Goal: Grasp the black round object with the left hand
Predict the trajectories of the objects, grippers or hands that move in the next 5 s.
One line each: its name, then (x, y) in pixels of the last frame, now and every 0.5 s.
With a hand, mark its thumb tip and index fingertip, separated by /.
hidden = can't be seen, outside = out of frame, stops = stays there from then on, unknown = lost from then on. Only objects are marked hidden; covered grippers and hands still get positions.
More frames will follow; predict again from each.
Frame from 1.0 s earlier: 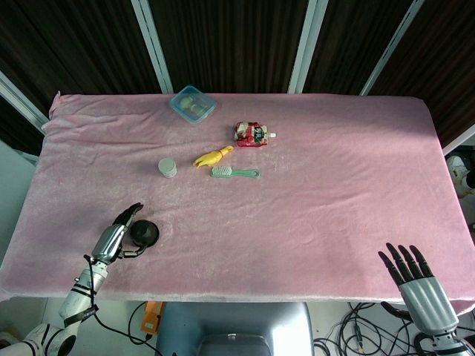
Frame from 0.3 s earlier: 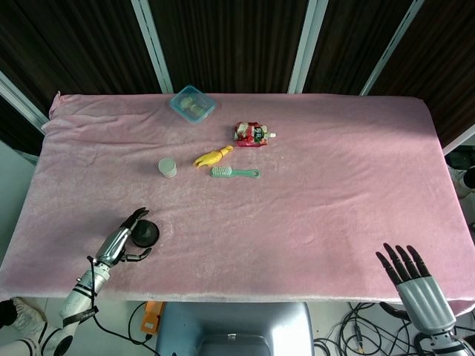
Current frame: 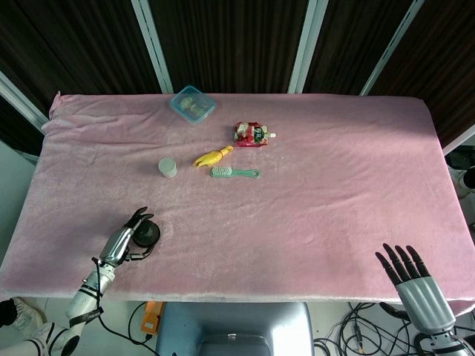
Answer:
black round dice cup cover: (146, 234) (148, 237) (136, 230) (129, 225) (138, 228) (129, 219) (134, 220) (147, 225) (155, 230) stops
black round base with dice: (148, 234) (150, 236) (137, 231) (129, 225) (142, 230) (130, 220) (136, 221) (151, 226) (156, 230) stops
left robot hand: (154, 245)/(154, 215) (155, 247)/(157, 221) (143, 241)/(147, 216) (137, 235)/(142, 212) (144, 240)/(150, 213) (137, 231)/(142, 206) (143, 233)/(145, 206) (154, 236)/(154, 208) (162, 241)/(163, 214) (161, 245)/(162, 213) (158, 245)/(158, 210)

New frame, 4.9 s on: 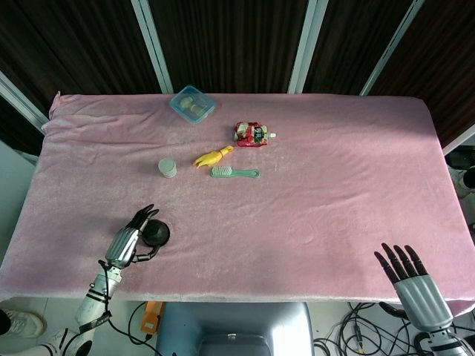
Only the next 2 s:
black round dice cup cover: (155, 233) (153, 230) (147, 226) (123, 220) (109, 217)
left robot hand: (159, 245)/(159, 210) (157, 242)/(157, 212) (152, 238)/(151, 212) (131, 232)/(132, 209) (118, 228)/(120, 207)

